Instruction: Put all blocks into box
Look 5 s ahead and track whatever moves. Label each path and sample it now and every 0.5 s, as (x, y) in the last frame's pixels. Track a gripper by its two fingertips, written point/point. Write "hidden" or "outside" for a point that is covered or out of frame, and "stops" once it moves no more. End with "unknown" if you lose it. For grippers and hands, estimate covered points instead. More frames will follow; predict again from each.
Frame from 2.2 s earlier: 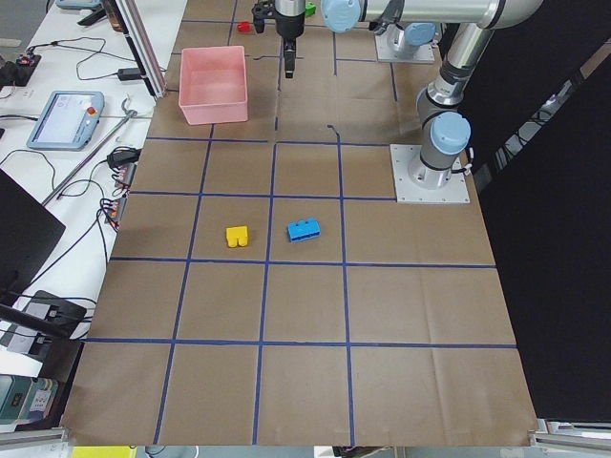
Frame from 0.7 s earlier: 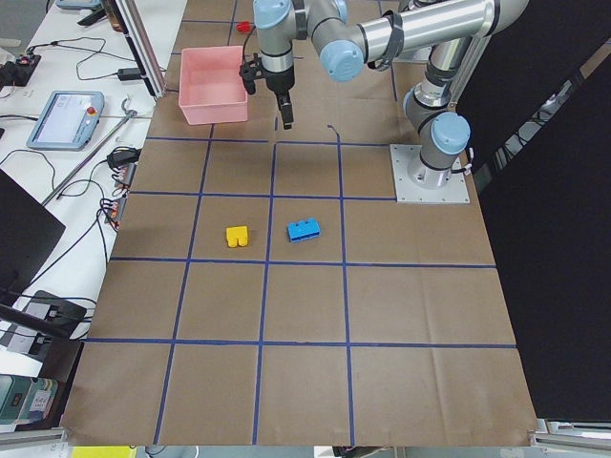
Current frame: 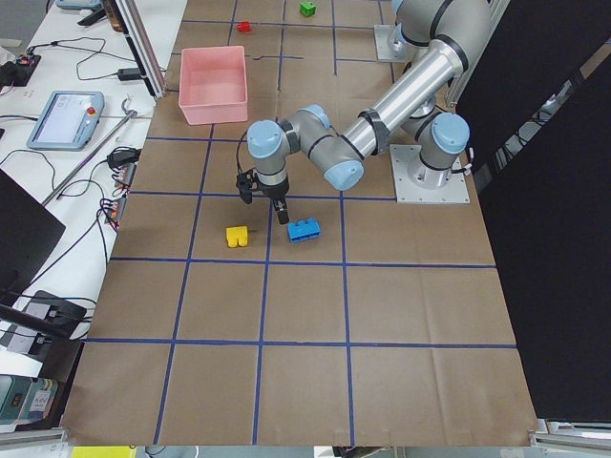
blue block: (304, 230) (304, 230) (303, 230) (303, 231) (303, 232) (291, 219) (279, 204) (233, 156) (214, 110) (202, 73) (206, 84)
right gripper: (284, 224)/(284, 214) (288, 235)/(286, 225) (293, 240)/(291, 230) (299, 241)/(296, 231) (305, 242)/(301, 232) (293, 224)/(291, 216) (279, 205)/(279, 198) (233, 156)/(234, 150) (212, 109)/(216, 103) (200, 76)/(204, 70) (200, 108)/(203, 101)

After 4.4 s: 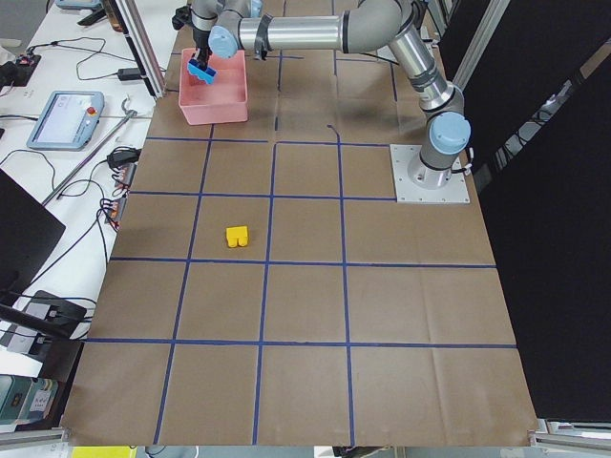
blue block: (201, 72) (205, 82) (209, 93) (212, 101) (212, 101) (212, 101) (212, 101) hidden hidden hidden (212, 101)
yellow block: (237, 236) (237, 236) (237, 236) (237, 236) (237, 236) (237, 236) (237, 237) (223, 199) (211, 156) (219, 113) (226, 78)
green block: hidden hidden hidden (230, 25) (225, 84) (224, 89) (224, 89) hidden hidden hidden (224, 89)
right gripper: (200, 71)/(204, 65) (200, 103)/(203, 96) (200, 134)/(202, 127) (206, 174)/(207, 165) (228, 233)/(228, 222) (232, 243)/(233, 232) (235, 249)/(235, 237) (219, 211)/(222, 200) (205, 166)/(211, 156) (210, 119)/(220, 109) (217, 78)/(231, 68)
left gripper: outside outside outside (230, 24)/(232, 16) (223, 69)/(228, 59) (220, 50)/(224, 41) (218, 25)/(220, 17) (229, 22)/(229, 15) (240, 23)/(239, 15) outside outside

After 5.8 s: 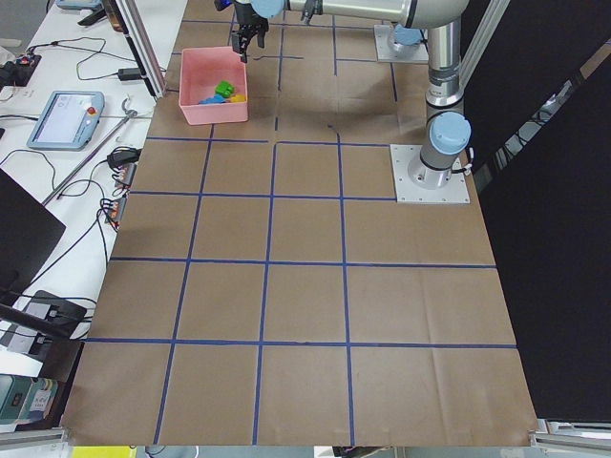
red block: hidden hidden hidden (217, 61) (216, 61) (213, 63) (209, 67) (204, 71) stops
right gripper: (243, 62)/(262, 48) (259, 68)/(274, 52) (274, 74)/(287, 56) (289, 81)/(299, 60) stops
left gripper: outside outside outside (215, 64)/(217, 57) (214, 65)/(216, 57) (215, 55)/(217, 48) (218, 39)/(220, 31) (221, 22)/(222, 15) outside outside outside

